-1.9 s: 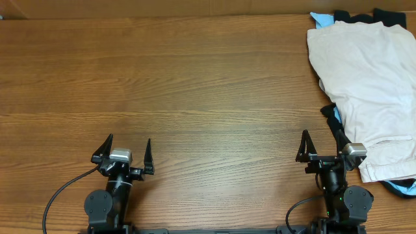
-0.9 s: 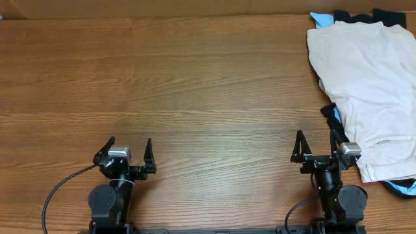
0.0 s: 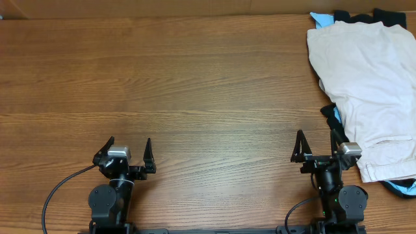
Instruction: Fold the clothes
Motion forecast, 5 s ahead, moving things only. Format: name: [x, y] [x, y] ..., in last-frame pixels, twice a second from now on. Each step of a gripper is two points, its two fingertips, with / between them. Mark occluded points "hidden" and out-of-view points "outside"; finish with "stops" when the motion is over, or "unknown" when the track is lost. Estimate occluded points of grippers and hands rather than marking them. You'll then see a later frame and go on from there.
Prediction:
beige shorts: [376, 93] [376, 93] [376, 93] [376, 93] [376, 93] [376, 93] [376, 93] [376, 93] [374, 92] [371, 89] [328, 94]
robot's left gripper: [115, 139]/[148, 139] [121, 137]/[155, 141] [119, 110]/[154, 116] [121, 83]/[155, 87] [128, 67]/[161, 73] [134, 66]/[164, 71] [136, 68]/[166, 72] [134, 65]/[164, 69] [136, 64]/[161, 68] [132, 53]/[152, 55] [103, 51]/[127, 50]
robot's right gripper: [300, 131]/[331, 131] [301, 130]/[333, 129] [311, 115]/[347, 115] [308, 76]/[344, 81] [367, 76]/[395, 98] [406, 115]/outside [409, 118]/outside [411, 125]/outside [415, 134]/[415, 134] [389, 96]/[389, 96] [272, 75]/[273, 75]

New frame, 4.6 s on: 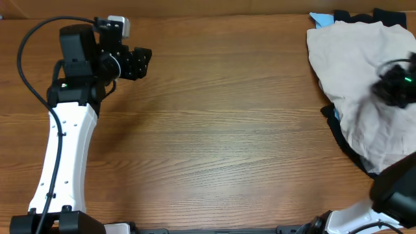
beige shorts: [370, 88] [318, 96] [265, 104] [242, 108] [242, 108] [242, 108] [242, 108] [242, 108] [232, 107] [208, 103] [166, 101]
robot's left gripper: [127, 50]/[149, 53] [97, 51]/[120, 50] [70, 58]/[98, 53] [64, 53]/[96, 48] [103, 42]/[138, 46] [150, 31]/[180, 40] [160, 35]/[186, 44] [180, 54]/[196, 61] [183, 59]/[183, 59] [142, 51]/[142, 51] [76, 71]/[86, 70]
robot's right gripper: [367, 84]/[367, 85] [247, 79]/[247, 79] [170, 135]/[170, 135] [164, 131]/[180, 126] [205, 94]/[224, 95] [242, 82]/[263, 88] [246, 83]/[270, 89] [248, 83]/[270, 89] [252, 85]/[271, 90] [253, 85]/[270, 90] [247, 115]/[269, 120]

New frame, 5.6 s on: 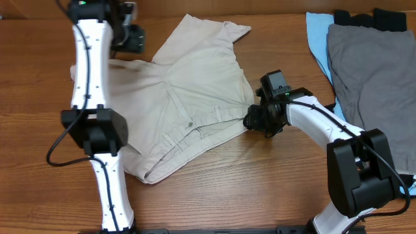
beige shorts: [164, 101] [164, 101] [164, 101] [164, 101] [164, 101] [164, 101] [164, 101] [166, 101] [171, 103] [214, 116] [214, 116]
robot's left gripper: [125, 47]/[146, 48] [143, 40]/[165, 43] [145, 36]/[168, 39] [161, 25]/[186, 33] [163, 28]/[188, 36] [162, 29]/[188, 38] [162, 31]/[188, 39] [161, 31]/[188, 40] [161, 31]/[188, 40] [164, 22]/[191, 31] [197, 46]/[219, 56]
robot's right gripper: [246, 124]/[257, 126] [254, 126]/[254, 126] [293, 127]/[293, 127] [294, 116]/[304, 123] [247, 107]/[267, 111] [236, 113]/[256, 115] [234, 115]/[254, 114] [234, 114]/[253, 113] [252, 128]/[252, 128] [284, 136]/[308, 146] [282, 129]/[306, 138]

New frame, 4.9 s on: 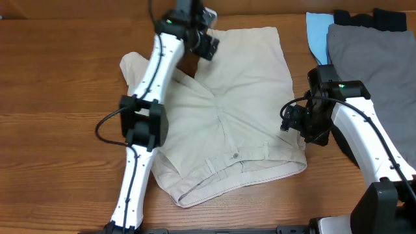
beige shorts: [214, 116] [214, 116] [209, 115] [166, 120] [160, 120] [160, 120] [168, 117] [195, 108] [200, 107] stops
robot's left gripper: [195, 41]/[217, 51] [196, 52]/[214, 60] [194, 61]/[195, 61] [111, 91]/[120, 89] [104, 77]/[121, 73] [95, 26]/[124, 23] [107, 22]/[139, 22] [111, 23]/[145, 24] [114, 30]/[148, 31] [83, 20]/[128, 20] [99, 81]/[137, 78]
robot's right gripper: [282, 129]/[306, 139] [283, 127]/[305, 136] [282, 121]/[300, 129] [263, 112]/[279, 118] [245, 111]/[251, 113] [240, 120]/[240, 120] [242, 114]/[242, 114] [286, 87]/[286, 87] [290, 60]/[303, 64] [282, 73]/[303, 78] [264, 123]/[287, 130]

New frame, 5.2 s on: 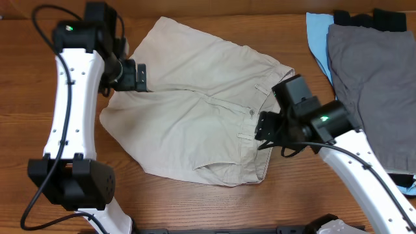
beige shorts: [200, 107] [200, 107] [201, 106] [202, 101] [204, 97] [202, 97] [200, 98] [200, 98] [200, 98] [196, 100] [194, 101]
robot's left gripper: [107, 93]/[142, 90] [107, 123]/[138, 117] [121, 139]/[125, 137] [116, 99]/[116, 99] [145, 74]/[169, 69] [108, 87]/[137, 76] [125, 122]/[139, 115] [125, 125]/[140, 117] [114, 116]/[129, 106] [115, 124]/[116, 124] [118, 104]/[118, 104]
robot's right gripper: [256, 132]/[280, 138] [246, 138]/[270, 142] [244, 142]/[268, 146] stops

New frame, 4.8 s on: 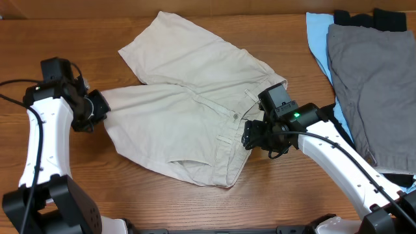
beige shorts: [190, 103] [199, 98] [199, 98] [196, 99] [195, 100] [194, 100] [194, 100] [194, 100] [195, 100] [196, 99] [198, 98]
robot's left gripper: [106, 115]/[106, 115] [139, 82]/[139, 82] [137, 87]/[162, 78] [109, 85]/[135, 74] [115, 119]/[131, 109] [110, 112]/[124, 102] [108, 120]/[116, 114] [107, 124]/[115, 117] [121, 110]/[122, 109] [124, 96]/[134, 89] [122, 88]/[136, 80]

